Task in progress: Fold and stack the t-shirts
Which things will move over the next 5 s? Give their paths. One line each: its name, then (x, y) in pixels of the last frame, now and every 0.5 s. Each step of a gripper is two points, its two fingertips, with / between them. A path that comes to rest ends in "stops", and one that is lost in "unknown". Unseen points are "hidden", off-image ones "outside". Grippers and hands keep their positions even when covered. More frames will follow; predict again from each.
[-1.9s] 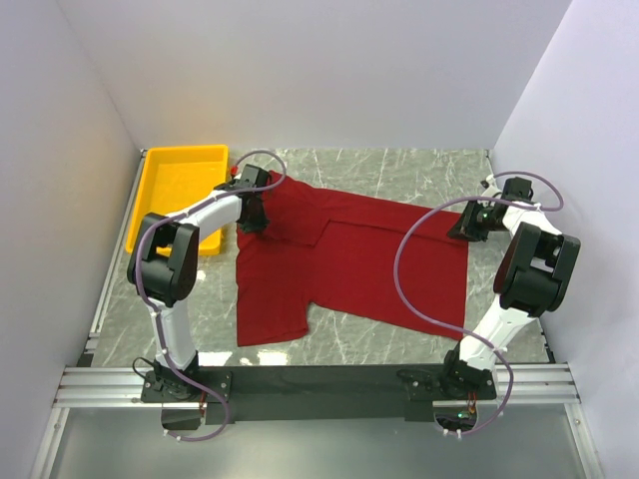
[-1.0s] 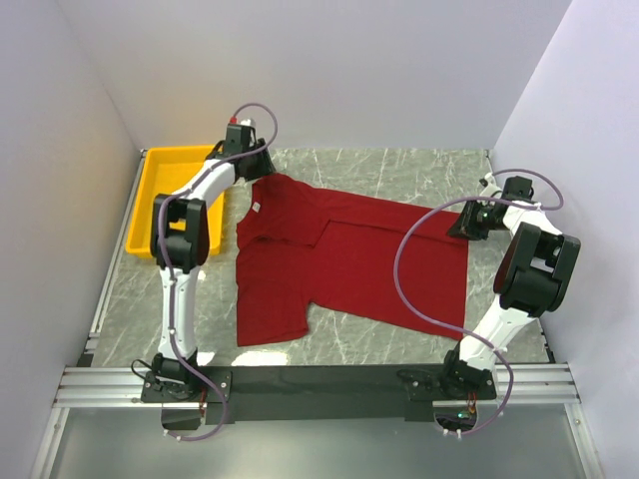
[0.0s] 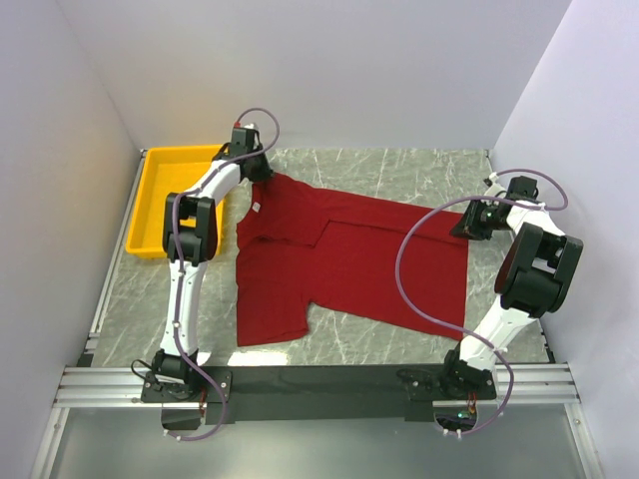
robot's left gripper: (274, 175)/(275, 174) (265, 174)/(265, 174) (257, 170)/(264, 166) (237, 136)/(258, 131) (197, 189)/(225, 180) (225, 287)/(241, 272) (235, 280)/(243, 269) (239, 280)/(240, 279) stops
robot's right gripper: (450, 232)/(454, 234) (451, 232)/(455, 234) (453, 233)/(456, 234) (455, 225)/(465, 226) (438, 284)/(446, 265) (437, 320)/(442, 297) (439, 328)/(443, 306) (441, 327)/(444, 304) (444, 332)/(443, 310) (441, 330)/(440, 320) (440, 322)/(440, 321)

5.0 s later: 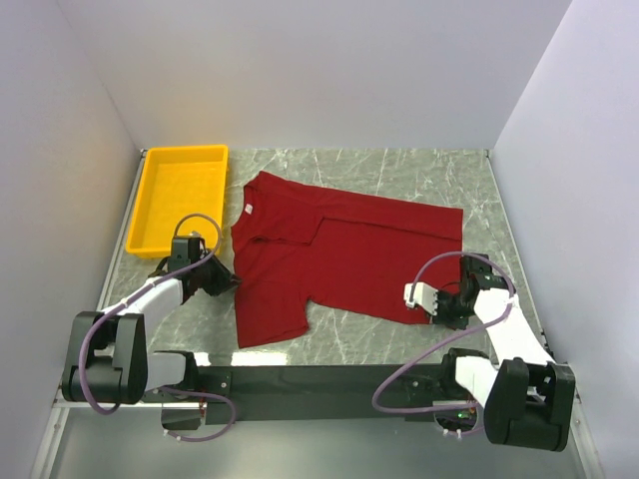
red t-shirt: (339, 256) (339, 256) (337, 253) (335, 249) (338, 245) (340, 241) stops
robot's left gripper: (241, 280)/(241, 280) (239, 276)/(239, 276) (236, 274)/(236, 273) (231, 263)/(231, 263) (234, 254)/(234, 254) (239, 238)/(239, 238) (239, 237)/(239, 237) (231, 245)/(232, 245) (233, 251)/(233, 251) (235, 245)/(235, 245) (236, 239)/(236, 239)
robot's right gripper: (440, 322)/(440, 321) (440, 315)/(440, 315) (441, 299)/(441, 299) (448, 289)/(448, 289) (459, 285)/(459, 285) (456, 284)/(456, 284) (457, 272)/(457, 272) (454, 284)/(454, 284) (450, 283)/(450, 283) (448, 274)/(448, 274) (449, 269)/(449, 269)

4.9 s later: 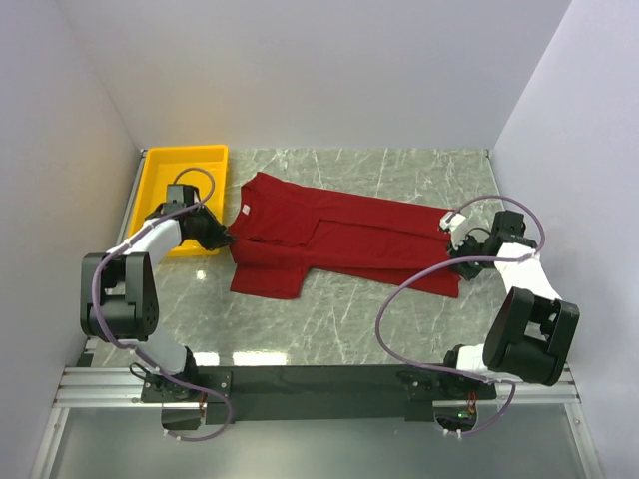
robot's left gripper: (236, 240)/(236, 240) (238, 233)/(239, 233) (239, 233)/(239, 233) (239, 233)/(239, 233) (243, 229)/(243, 229) (245, 225)/(245, 225) (244, 225)/(249, 219) (236, 202)/(249, 191) (230, 285)/(246, 273) (239, 281)/(245, 277) (252, 239)/(252, 239)
robot's right gripper: (449, 268)/(449, 268) (449, 266)/(449, 266) (448, 266)/(448, 266) (449, 265)/(450, 264) (449, 265)/(450, 265) (450, 265)/(450, 265) (450, 257)/(458, 252) (445, 253)/(453, 248) (430, 272)/(436, 266) stops

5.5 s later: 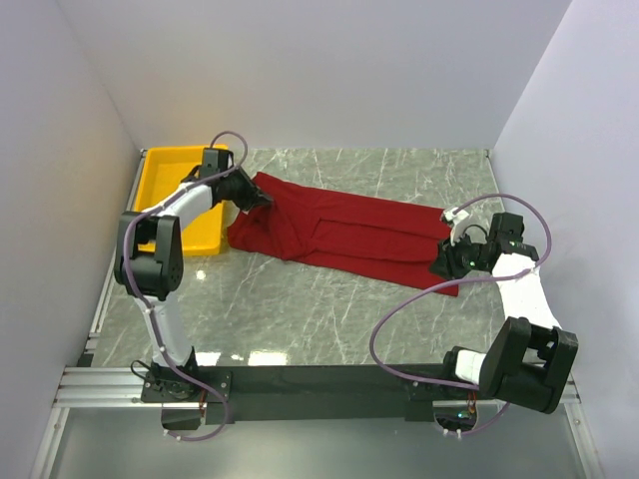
robot's left gripper: (272, 200)/(272, 200) (274, 188)/(274, 188) (273, 177)/(278, 166) (259, 195)/(269, 186) (189, 211)/(216, 196) (180, 248)/(206, 230) (180, 257)/(206, 239) (181, 257)/(206, 238) (186, 255)/(211, 236) (214, 239)/(235, 227) (267, 203)/(279, 193)
robot's right gripper: (427, 269)/(433, 263) (427, 268)/(433, 263) (426, 270)/(432, 265) (412, 275)/(418, 265) (328, 232)/(327, 213) (303, 235)/(301, 220) (297, 238)/(296, 230) (300, 219)/(300, 219) (320, 196)/(322, 193) (332, 195)/(342, 189) (350, 224)/(357, 215)

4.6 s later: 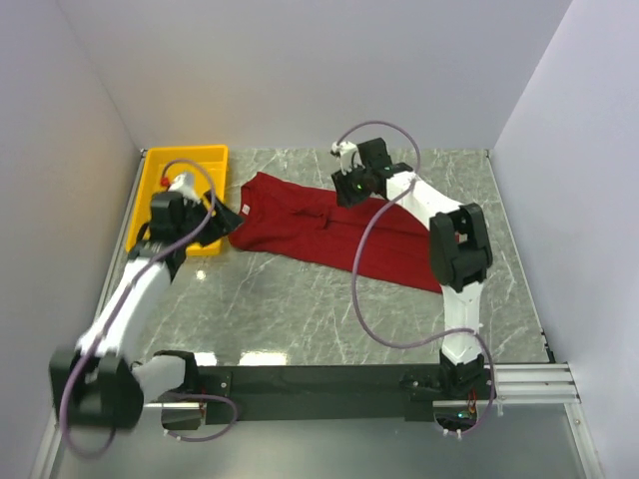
robot's left gripper: (225, 230)/(242, 220) (270, 204)/(281, 193) (271, 201)/(279, 191) (275, 198)/(280, 192) (280, 191)/(280, 191) (288, 179)/(288, 179) (286, 182)/(290, 173) (261, 165)/(273, 156) (238, 222)/(258, 220) (240, 232)/(256, 233) (245, 236)/(252, 236)
robot's right gripper: (336, 205)/(345, 198) (357, 227)/(364, 219) (369, 233)/(377, 225) (371, 231)/(379, 224) (372, 231)/(379, 224) (373, 230)/(380, 223) (375, 232)/(382, 225) (388, 234)/(396, 227) (424, 263)/(435, 257) (435, 275)/(446, 271) (441, 277)/(452, 272)

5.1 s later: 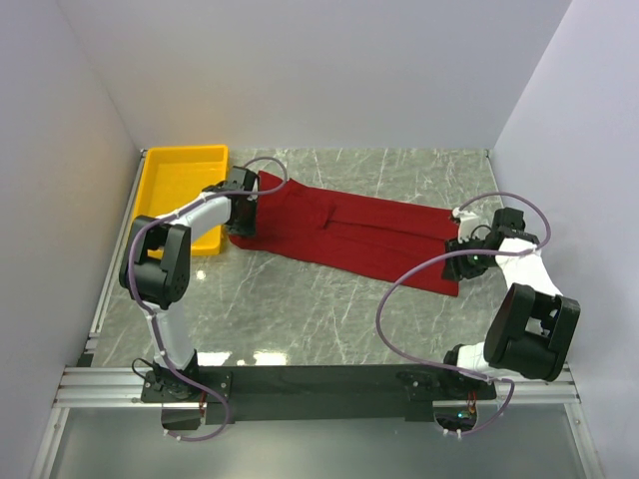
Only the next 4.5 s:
red t-shirt: (346, 233) (346, 233) (346, 233) (348, 234) (352, 239) (356, 244) stops
robot's left gripper: (245, 235)/(251, 236) (248, 233)/(248, 233) (249, 232)/(249, 232) (251, 238)/(251, 238) (249, 252)/(249, 252) (248, 260)/(248, 260) (235, 262)/(248, 260) (222, 226)/(253, 222) (214, 244)/(242, 230) (211, 271)/(236, 254)
robot's right gripper: (442, 276)/(453, 272) (452, 278)/(465, 277) (448, 283)/(459, 284) (455, 286)/(455, 286) (469, 290)/(469, 290) (471, 291)/(471, 291) (472, 290)/(482, 290) (477, 267)/(495, 262) (382, 201)/(390, 185) (328, 201)/(339, 189)

